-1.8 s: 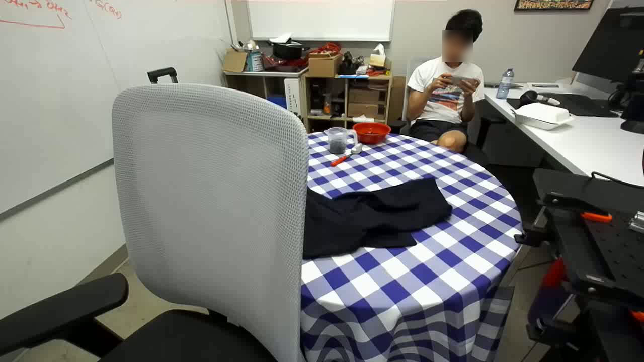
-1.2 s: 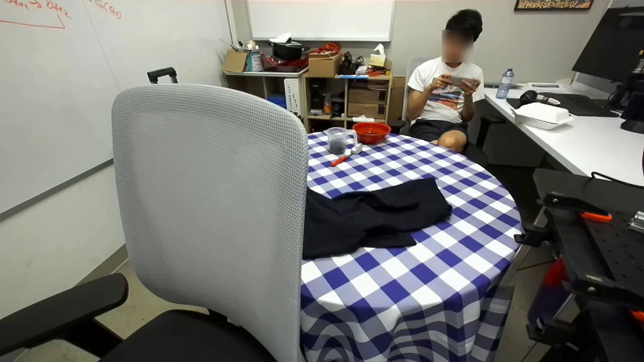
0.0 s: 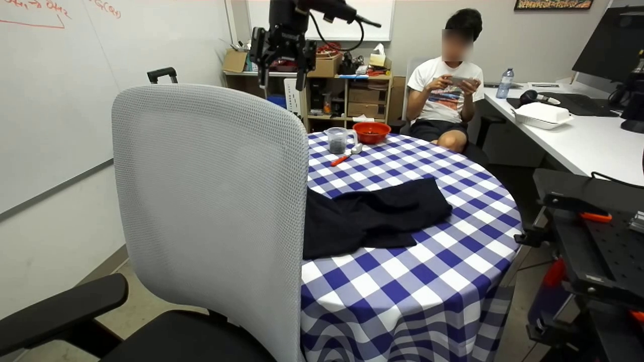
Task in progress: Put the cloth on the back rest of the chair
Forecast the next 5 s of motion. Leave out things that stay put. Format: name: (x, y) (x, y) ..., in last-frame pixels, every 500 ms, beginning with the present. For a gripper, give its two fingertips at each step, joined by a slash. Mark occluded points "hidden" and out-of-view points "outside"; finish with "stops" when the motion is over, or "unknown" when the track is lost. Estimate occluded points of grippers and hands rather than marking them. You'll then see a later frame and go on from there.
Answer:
gripper: (298, 91)/(265, 89) (288, 122)/(257, 129) (302, 141)/(273, 150) (303, 158)/(276, 169) (309, 171)/(283, 183) (314, 175)/(288, 188) (318, 182)/(293, 196) (322, 186)/(298, 202) (319, 183)/(295, 200) (318, 188)/(294, 204) (318, 192)/(292, 206)

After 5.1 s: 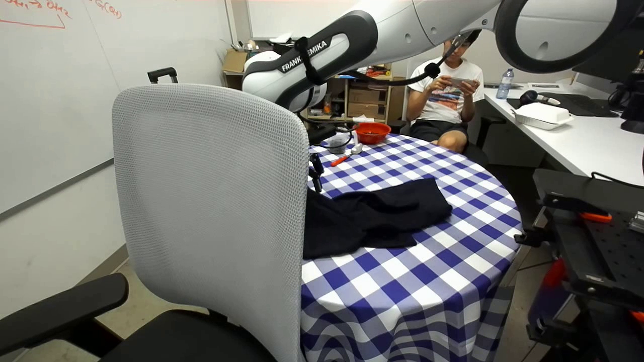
black cloth: (352, 218) (352, 218) (352, 218) (349, 214) (334, 191) (308, 158) (273, 119) (245, 103) (217, 87) (198, 86) (185, 94)
gripper: (318, 193)/(293, 207) (317, 200)/(296, 211) (313, 212)/(306, 215) (303, 204)/(302, 205) (289, 146)/(289, 147) (265, 87)/(264, 87) (249, 22)/(247, 22) outside outside outside outside

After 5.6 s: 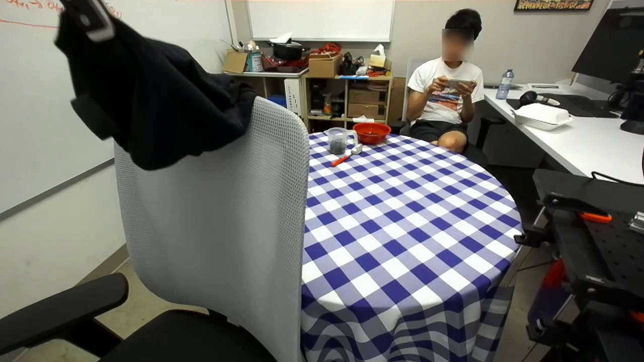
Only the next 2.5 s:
black cloth: (169, 105) (192, 142) (199, 155) stops
gripper: (106, 31)/(105, 32) (192, 124)/(193, 142) (175, 59)/(178, 91) (221, 3)/(213, 12) (288, 28)/(273, 26) (290, 62)/(265, 62)

